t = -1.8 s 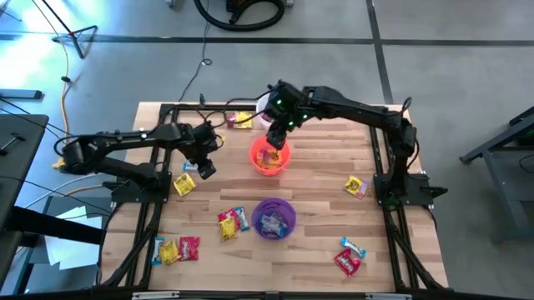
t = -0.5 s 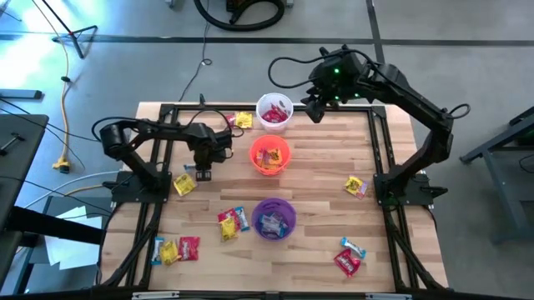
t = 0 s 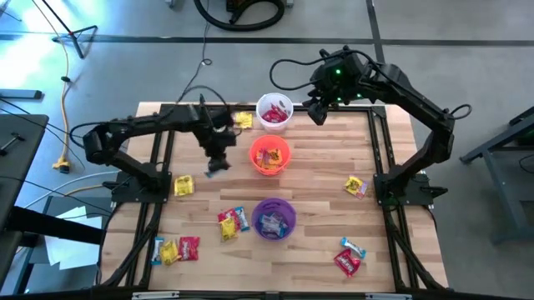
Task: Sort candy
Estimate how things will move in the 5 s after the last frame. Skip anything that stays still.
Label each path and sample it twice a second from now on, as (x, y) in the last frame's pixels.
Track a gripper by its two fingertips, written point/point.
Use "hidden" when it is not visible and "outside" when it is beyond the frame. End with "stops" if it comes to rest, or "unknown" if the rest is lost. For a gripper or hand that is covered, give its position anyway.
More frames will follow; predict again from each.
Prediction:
blue candy bar: (212, 171) (251, 187) (264, 218) (270, 219) (276, 219) stops
yellow candy packet: (228, 227) (228, 227) (228, 227) (228, 227) (228, 227) (228, 227) (228, 227) (229, 227) (229, 226) (249, 186) (270, 146)
robot's left gripper: (227, 168)/(227, 168) (266, 179)/(266, 179) (272, 209)/(272, 209) (284, 208)/(284, 209) (277, 197)/(280, 204) (226, 213)/(227, 219) (227, 226)/(227, 227) (226, 220)/(229, 228) (226, 222)/(227, 226) (242, 193)/(242, 193) (265, 140)/(265, 140)
robot's right gripper: (304, 104)/(308, 96) (307, 95)/(313, 87) (316, 94)/(316, 92) (317, 96)/(317, 96) (317, 97)/(317, 97) (319, 100)/(319, 100) (306, 125)/(306, 125) (304, 150)/(304, 150) (305, 148)/(305, 148) (305, 142)/(305, 142) (304, 137)/(304, 137)

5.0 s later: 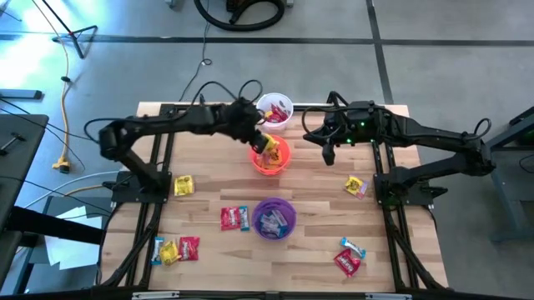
yellow candy packet: (270, 146) (267, 151) (272, 157) stops
red candy packet: (189, 248) (189, 248) (189, 248) (189, 248) (189, 248) (189, 248) (189, 248) (186, 249) (189, 241) (218, 194) (244, 142)
robot's left gripper: (265, 140)/(265, 140) (264, 146)/(264, 146) (258, 139)/(260, 143) (218, 190)/(218, 190) (187, 224)/(187, 226) (186, 237)/(185, 245) (193, 234)/(193, 244) (192, 240)/(192, 244) (188, 240)/(188, 240) (221, 186)/(221, 186) (243, 128)/(243, 128)
robot's right gripper: (304, 137)/(304, 137) (305, 130)/(305, 130) (303, 132)/(303, 132) (303, 134)/(303, 134) (301, 136)/(301, 136) (297, 149)/(297, 149) (293, 149)/(293, 149) (293, 149)/(293, 149) (293, 147)/(293, 147) (292, 146)/(292, 146) (293, 139)/(293, 139)

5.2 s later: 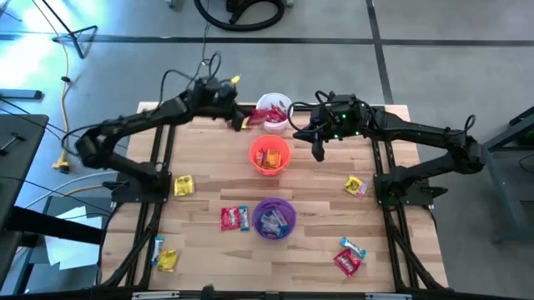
red candy packet: (256, 118) (269, 107) (271, 110) (270, 112) stops
blue candy bar: (353, 247) (353, 247) (353, 247) (353, 247) (353, 247) (353, 247) (353, 247) (354, 247) (349, 243) (323, 221) (287, 200)
robot's left gripper: (253, 112)/(253, 112) (266, 102)/(266, 102) (269, 103)/(269, 104) (267, 101)/(268, 103) (267, 106)/(267, 106) (249, 116)/(249, 116) (239, 121)/(239, 121) (239, 121)/(239, 121) (239, 123)/(239, 123) (236, 127)/(236, 127) (229, 126)/(229, 126)
robot's right gripper: (293, 136)/(293, 136) (295, 130)/(295, 130) (295, 129)/(295, 129) (298, 133)/(298, 133) (318, 149)/(318, 149) (337, 192)/(337, 192) (347, 238)/(348, 235) (352, 249)/(356, 239) (349, 248)/(351, 244) (318, 219)/(319, 218) (280, 199)/(280, 197)

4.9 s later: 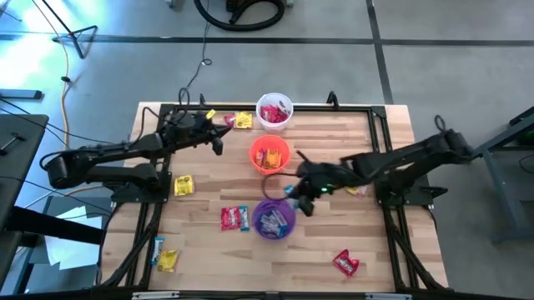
blue candy bar: (293, 196) (272, 212) (272, 218) (273, 223) stops
yellow and pink candy packet: (356, 187) (356, 187) (356, 187) (356, 187) (356, 187) (356, 186) (334, 171) (298, 148) (268, 152) (270, 157) (270, 157)
robot's left gripper: (231, 128)/(231, 128) (228, 129)/(228, 129) (229, 132)/(229, 132) (229, 131)/(229, 131) (228, 129)/(228, 129) (226, 128)/(226, 128) (226, 128)/(226, 128) (226, 128)/(226, 128) (226, 128)/(226, 128) (227, 131)/(227, 131) (226, 145)/(226, 145)
robot's right gripper: (290, 195)/(290, 194) (272, 212)/(273, 210) (271, 217)/(275, 212) (301, 189)/(301, 189) (351, 190)/(356, 187) (353, 190)/(361, 184) (345, 183)/(345, 183) (301, 147)/(301, 147) (272, 153)/(272, 153) (267, 155)/(269, 151) (270, 132)/(270, 131)

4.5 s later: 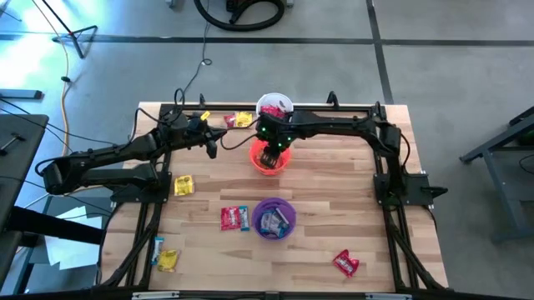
red candy packet: (230, 218) (230, 218) (230, 218) (230, 218) (230, 218) (232, 220) (236, 219) (245, 180) (257, 141) (270, 106) (277, 112)
robot's left gripper: (227, 131)/(227, 131) (226, 145)/(226, 145) (215, 179)/(215, 179) (214, 207)/(215, 207) (220, 209)/(225, 211) (224, 216)/(227, 218) (231, 216)/(231, 216) (239, 178)/(239, 178) (246, 122)/(246, 122) (265, 101)/(265, 101) (272, 108)/(272, 108)
robot's right gripper: (267, 155)/(269, 151) (270, 132)/(270, 131) (300, 121)/(300, 121) (318, 122)/(318, 122) (319, 122)/(319, 122) (319, 122)/(319, 122) (319, 121)/(319, 121) (319, 120)/(319, 120) (317, 116)/(317, 116) stops

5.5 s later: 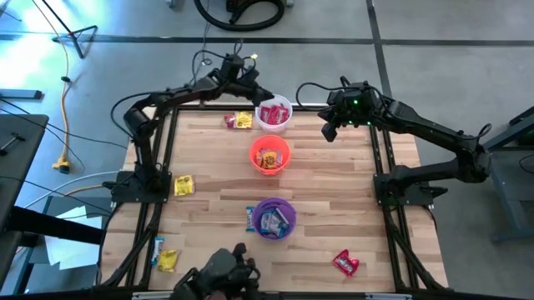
yellow and red candy packet: (239, 120) (239, 120) (239, 120) (239, 120) (239, 119) (239, 120) (239, 125) (254, 145) (268, 154) (270, 157) (271, 159)
robot's left gripper: (272, 94)/(274, 96) (246, 102)/(247, 103) (234, 124)/(235, 125) (240, 122)/(242, 129) (239, 122)/(240, 128) (236, 121)/(236, 121) (238, 125)/(238, 125) (258, 145)/(258, 145) (271, 156)/(271, 156) (270, 155)/(272, 159) (241, 157)/(243, 162)

